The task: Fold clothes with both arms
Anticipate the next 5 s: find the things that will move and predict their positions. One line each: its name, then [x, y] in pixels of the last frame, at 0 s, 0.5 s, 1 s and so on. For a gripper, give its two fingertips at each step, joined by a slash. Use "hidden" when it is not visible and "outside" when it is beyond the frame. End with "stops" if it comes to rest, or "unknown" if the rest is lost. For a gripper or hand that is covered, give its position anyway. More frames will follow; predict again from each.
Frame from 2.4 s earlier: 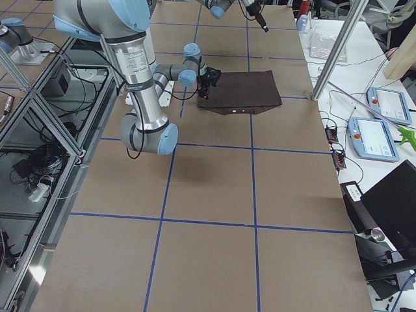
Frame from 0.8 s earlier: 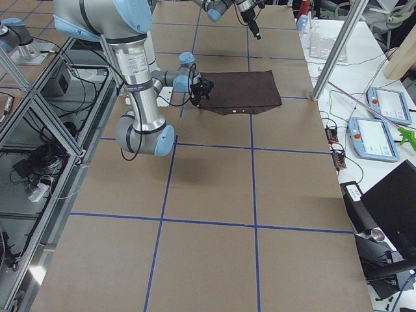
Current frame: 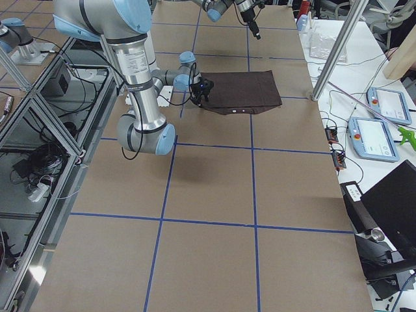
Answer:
robot's left gripper: [256, 37]/[259, 40] [255, 37]/[258, 40] [250, 42]/[254, 44] [221, 59]/[225, 61] [199, 70]/[204, 73] [192, 72]/[196, 76] [192, 74]/[195, 76] [192, 72]/[192, 73] [191, 66]/[191, 66] [213, 59]/[213, 59] [226, 59]/[226, 59]
robot's right gripper: [207, 102]/[201, 107] [206, 103]/[203, 105] [205, 101]/[205, 102] [202, 98]/[201, 99] [200, 98]/[199, 98] [199, 97]/[199, 98] [199, 97]/[198, 98] [196, 96]/[195, 97] [191, 89]/[191, 90] [213, 85]/[212, 86] [229, 88]/[229, 89]

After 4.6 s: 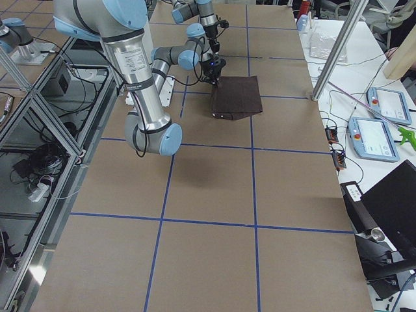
dark brown shirt: [235, 96] [237, 95] [240, 95] [244, 97] stops
robot's left gripper: [217, 59]/[217, 59] [229, 60]/[229, 60] [246, 61]/[246, 61] [268, 58]/[271, 62] [264, 50]/[267, 55] [255, 39]/[254, 44] [253, 6]/[249, 12] outside outside/[230, 3] stops
robot's right gripper: [217, 85]/[217, 86] [232, 89]/[231, 90] [243, 95]/[243, 95] [272, 96]/[267, 102] [275, 101]/[268, 112] [269, 117]/[263, 130] [266, 147]/[264, 165] [253, 176]/[255, 197] [234, 190]/[236, 211] [230, 191]/[231, 212] [230, 182]/[232, 202]

